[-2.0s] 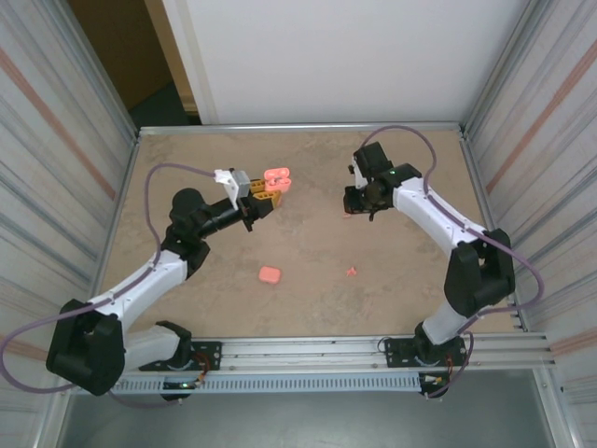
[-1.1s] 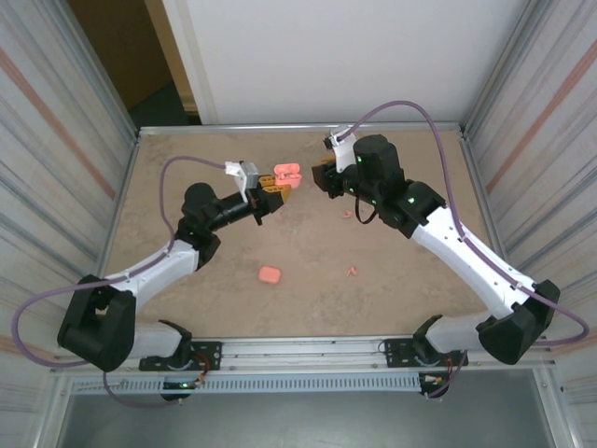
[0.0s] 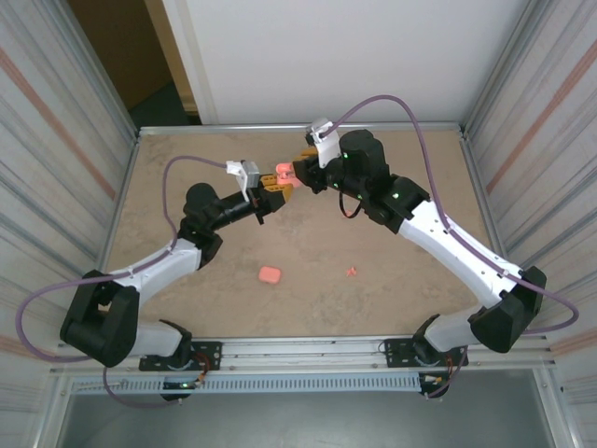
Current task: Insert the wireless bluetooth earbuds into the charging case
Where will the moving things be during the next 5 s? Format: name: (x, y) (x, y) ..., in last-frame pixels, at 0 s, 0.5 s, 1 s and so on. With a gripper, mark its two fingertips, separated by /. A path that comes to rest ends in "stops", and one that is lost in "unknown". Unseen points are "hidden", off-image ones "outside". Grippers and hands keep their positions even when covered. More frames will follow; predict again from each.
robot's right gripper: (295, 160)/(302, 155) (295, 161)/(302, 157) (295, 166)/(302, 161) (293, 170)/(301, 164) (305, 159)/(318, 154) (327, 154)/(345, 153) (318, 157)/(331, 155) (303, 163)/(315, 160) (292, 167)/(301, 162) stops

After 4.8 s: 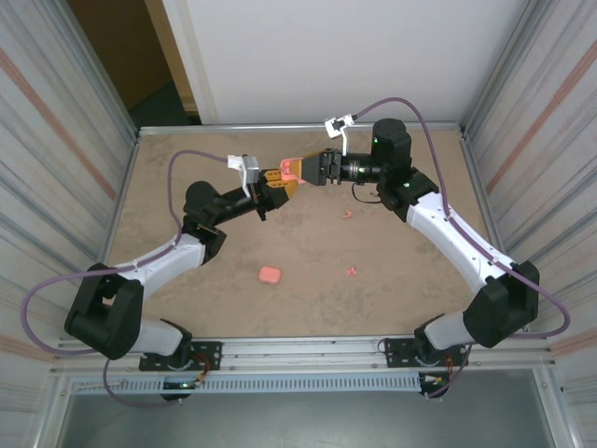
pink charging case: (293, 172) (293, 172) (294, 173) (295, 173) (296, 174) (281, 175) (260, 188) (263, 213) (271, 218) (274, 222) (275, 224)
robot's left gripper: (294, 178)/(296, 183) (294, 178)/(296, 183) (294, 178)/(296, 183) (295, 178)/(297, 184) (296, 179)/(298, 184) (285, 175)/(288, 179) (260, 194)/(263, 195) (262, 218)/(265, 217) (270, 223)/(273, 222) (267, 229)/(273, 226) (260, 229)/(268, 225)
robot's right gripper: (291, 167)/(299, 162) (292, 166)/(299, 161) (293, 166)/(299, 161) (294, 169)/(301, 162) (298, 171)/(308, 161) (316, 165)/(332, 160) (331, 162)/(352, 161) (336, 166)/(357, 166) (342, 169)/(364, 170) stops

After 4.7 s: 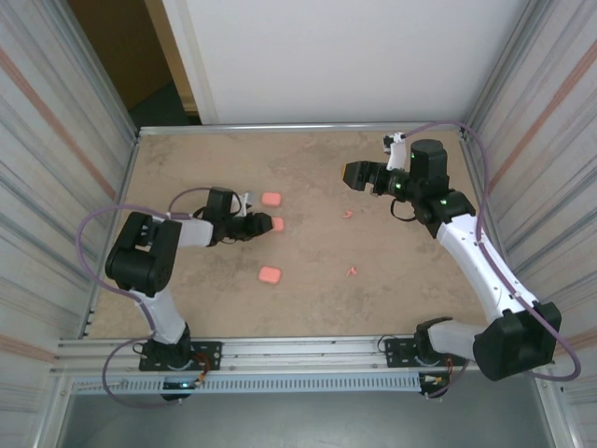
pink charging case: (270, 274) (270, 274) (270, 274) (270, 274) (270, 274) (270, 274) (270, 274) (270, 274) (273, 265) (287, 232) (304, 197)
robot's left gripper: (266, 229)/(274, 226) (255, 221)/(264, 217) (233, 195)/(247, 193) (197, 199)/(219, 196) (190, 206)/(214, 202) (189, 209)/(213, 204) (187, 209)/(211, 203) (187, 209)/(211, 204) (187, 209)/(211, 204) (206, 188)/(228, 189) (260, 184)/(270, 191)
robot's right gripper: (344, 169)/(367, 170) (343, 172)/(366, 172) (303, 218)/(323, 200) (286, 254)/(299, 226) (280, 285)/(287, 255) (277, 289)/(282, 259) (272, 287)/(277, 260) (271, 286)/(274, 265) (272, 280)/(274, 266) (285, 237)/(290, 224) (302, 202)/(309, 188)

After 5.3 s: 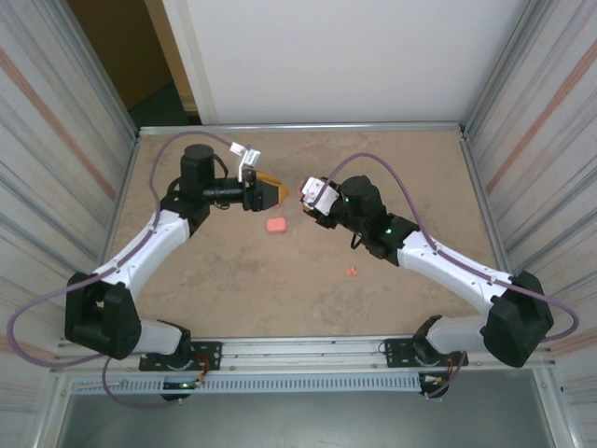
pink charging case: (310, 189) (311, 189) (311, 189) (311, 189) (311, 189) (310, 190) (300, 187) (287, 183) (284, 180) stops
robot's left gripper: (281, 185)/(288, 194) (298, 191)/(303, 198) (302, 193)/(305, 198) (305, 194)/(307, 198) (305, 195)/(308, 198) (306, 194)/(307, 196) (293, 188)/(295, 190) (282, 187)/(285, 192) (280, 182)/(282, 187) stops
robot's right gripper: (307, 199)/(315, 186) (308, 197)/(316, 183) (307, 197)/(316, 183) (307, 198)/(316, 184) (306, 202)/(314, 187) (308, 203)/(322, 182) (332, 188)/(356, 168) (334, 183)/(351, 171) (306, 179)/(319, 164) (289, 182)/(300, 166) (288, 176)/(300, 163)

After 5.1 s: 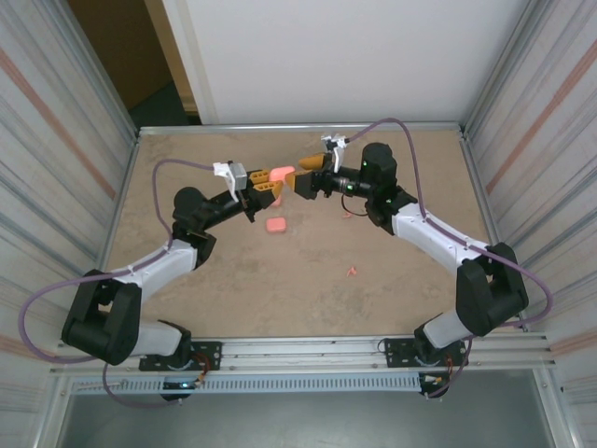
robot's right gripper: (288, 176)/(300, 163) (290, 168)/(302, 155) (288, 164)/(301, 152) (290, 161)/(303, 149) (327, 163)/(345, 158) (347, 233)/(363, 234) (349, 261)/(362, 261) (348, 265)/(358, 265) (348, 266)/(357, 266) stops

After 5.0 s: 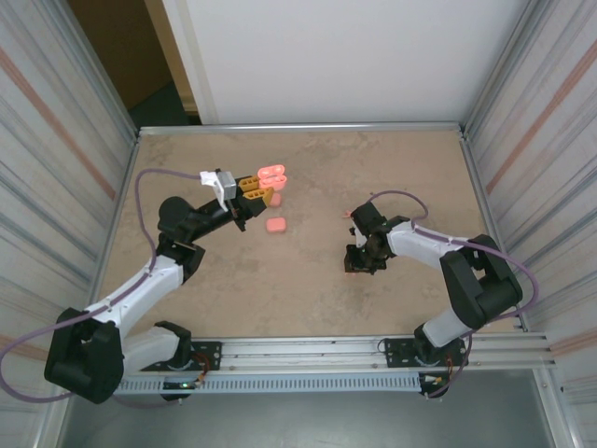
pink charging case: (272, 178) (272, 180) (281, 184) (284, 185) stops
pink earbud: (352, 272) hidden hidden (319, 182) (307, 180) (291, 180) (285, 181) stops
robot's left gripper: (269, 184)/(272, 190) (268, 185)/(271, 191) (278, 190)/(281, 195) (281, 191)/(284, 196) stops
robot's right gripper: (349, 269)/(355, 269) (351, 264)/(355, 264) (347, 226)/(351, 225) (332, 189)/(337, 187) (308, 175)/(312, 172) (294, 177)/(298, 174) (287, 179)/(290, 176) (285, 181)/(289, 178) (283, 185)/(287, 181) (278, 188)/(283, 183) (277, 180)/(289, 168)

